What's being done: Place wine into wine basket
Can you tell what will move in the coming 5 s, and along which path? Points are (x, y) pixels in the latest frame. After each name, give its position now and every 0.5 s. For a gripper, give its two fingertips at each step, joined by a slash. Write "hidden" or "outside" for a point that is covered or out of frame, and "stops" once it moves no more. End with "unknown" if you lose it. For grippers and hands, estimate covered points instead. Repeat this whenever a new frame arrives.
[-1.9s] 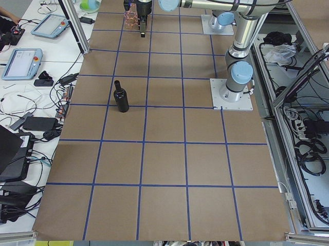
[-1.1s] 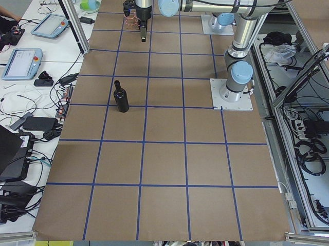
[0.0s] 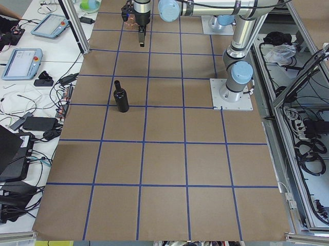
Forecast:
dark wine bottle: (121, 98) (121, 98) (121, 98) (121, 98) (121, 98) (121, 98) (121, 98) (121, 97) (121, 97) (124, 81) (129, 57)
robot's left gripper: (142, 47)/(143, 37) (130, 70)/(136, 58) (118, 82)/(126, 71) (115, 96)/(121, 84) (115, 98)/(120, 86) (115, 96)/(118, 83) (115, 95)/(117, 82) (115, 93)/(117, 85) (115, 91)/(116, 85) (115, 84)/(116, 79) (124, 48)/(124, 44)

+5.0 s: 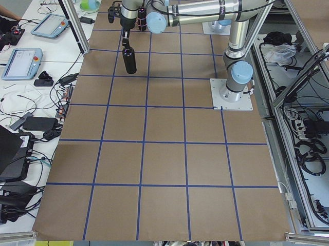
dark wine bottle: (129, 57) (140, 51) (151, 44) (160, 40) (160, 41) (160, 42) (161, 42) stops
robot's left gripper: (124, 48)/(124, 44) (145, 31)/(145, 28) (157, 28)/(157, 25) (158, 29)/(157, 26) (159, 31)/(158, 28) (157, 32)/(157, 28) (158, 33)/(158, 30) (159, 34)/(158, 30) (159, 35)/(158, 29) (156, 34)/(155, 27) (145, 33)/(145, 23)

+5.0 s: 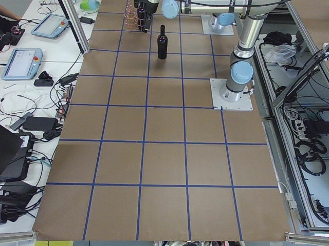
dark wine bottle: (162, 44) (162, 44) (162, 44) (162, 44) (162, 44) (162, 43) (161, 41) (160, 39) (160, 37) hidden hidden
robot's left gripper: (145, 33)/(145, 23) (148, 40)/(150, 31) (148, 41)/(151, 32) (149, 43)/(152, 33) stops
robot's right gripper: outside outside (155, 14)/(153, 5) (160, 25)/(157, 16) (163, 32)/(160, 23) (164, 33)/(161, 25) (162, 33)/(161, 29) (161, 30)/(160, 27) (161, 10)/(160, 7) outside outside

